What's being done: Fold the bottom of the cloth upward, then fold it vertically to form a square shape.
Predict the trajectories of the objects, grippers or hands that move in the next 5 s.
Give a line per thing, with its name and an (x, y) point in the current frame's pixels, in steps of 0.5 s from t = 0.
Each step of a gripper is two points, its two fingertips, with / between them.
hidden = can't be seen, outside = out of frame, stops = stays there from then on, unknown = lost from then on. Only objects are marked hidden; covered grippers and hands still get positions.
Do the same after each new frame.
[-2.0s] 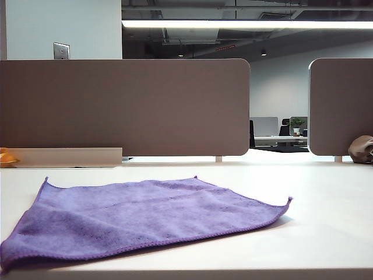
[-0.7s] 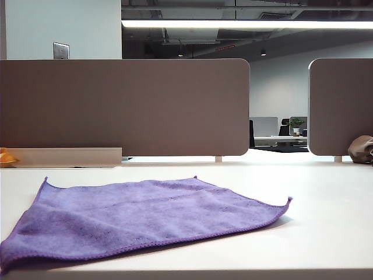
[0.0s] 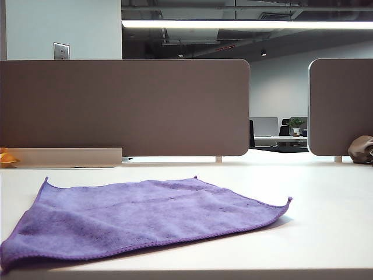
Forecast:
robot's right gripper: outside outside outside outside outside (298, 61)/(302, 65) (296, 115)/(303, 120) (281, 145)/(294, 153) (284, 170)/(302, 179) (285, 189)/(303, 197) (279, 204)/(297, 212)

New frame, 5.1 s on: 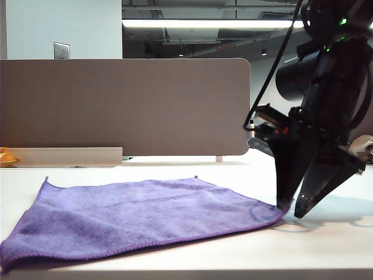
purple cloth: (131, 215) (130, 216) (127, 219) (120, 219) (114, 218) stops
robot's left gripper: outside outside outside outside outside outside outside outside/(4, 241) outside/(8, 240) (16, 232)/(42, 208) (19, 229)/(32, 217)
robot's right gripper: (280, 210)/(297, 217) (277, 209)/(282, 212) (237, 215)/(239, 216) (189, 191)/(191, 192) (162, 174)/(164, 175) (154, 178)/(156, 179) (154, 178)/(156, 179) (155, 178)/(157, 180) (156, 179)/(158, 180) stops

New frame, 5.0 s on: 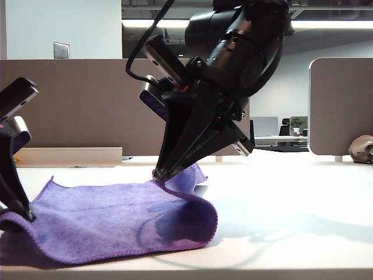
purple cloth: (112, 216) (115, 204) (121, 182) (118, 172) (113, 164) (107, 173) (102, 189) (103, 190) stops
robot's left gripper: (19, 229)/(31, 218) (38, 203)/(39, 201) (54, 157)/(55, 155) (36, 120)/(36, 119) (41, 129)/(42, 128) (46, 137)/(55, 125) (44, 134)/(64, 106) (41, 152)/(62, 127) (42, 154)/(64, 129) stops
robot's right gripper: (158, 180)/(160, 181) (157, 179)/(160, 180) (197, 137)/(198, 138) (181, 113)/(183, 114) (189, 123)/(191, 125) (180, 123)/(190, 133) (178, 123)/(193, 139) (175, 143)/(191, 160) (188, 182)/(207, 197) (185, 179)/(204, 194) (193, 184)/(195, 186)

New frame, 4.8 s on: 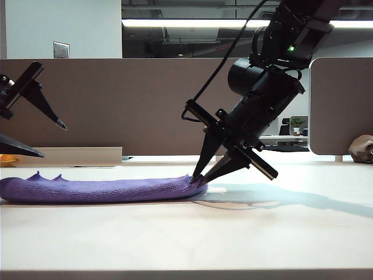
purple cloth: (103, 190) (112, 192) (146, 199) (166, 203) (159, 204) (151, 199) (144, 194) (132, 192) (120, 191) (112, 190) (104, 195)
robot's left gripper: (44, 154)/(65, 128) (47, 151)/(65, 128) (31, 151)/(54, 126) (35, 166)/(61, 141) (50, 162)/(71, 143) (51, 162)/(71, 144) (57, 151)/(76, 131) (37, 129)/(54, 108) (38, 125)/(55, 104) (33, 118)/(49, 98) (33, 118)/(49, 97)
robot's right gripper: (191, 183)/(196, 187) (207, 197)/(209, 198) (253, 199)/(255, 200) (281, 209)/(284, 210) (241, 195)/(244, 196) (205, 165)/(207, 166) (168, 163)/(170, 165) (122, 153)/(124, 154) (92, 163)/(95, 165) (63, 146)/(65, 147) (47, 159)/(55, 166)

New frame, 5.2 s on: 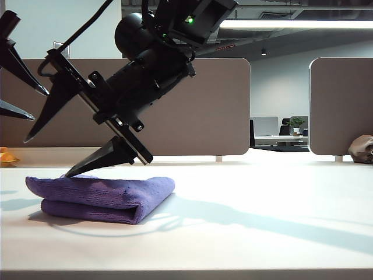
robot's left gripper: (34, 117)/(49, 96) (42, 104)/(47, 95) (38, 57)/(39, 55) (20, 12)/(21, 11) outside outside outside outside outside outside outside
robot's right gripper: (26, 141)/(65, 176) (47, 129)/(55, 136) (106, 79)/(107, 80) (131, 12)/(133, 14) outside outside outside outside outside (262, 73)/(264, 75) (283, 131)/(284, 132)

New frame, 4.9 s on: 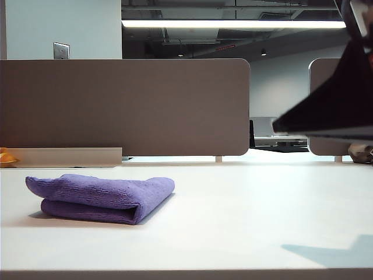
robot's right gripper: (279, 125)/(280, 125) (298, 157)/(299, 157) (347, 178)/(349, 178) (359, 196)/(360, 196) (360, 196)/(361, 195) outside outside outside outside outside outside

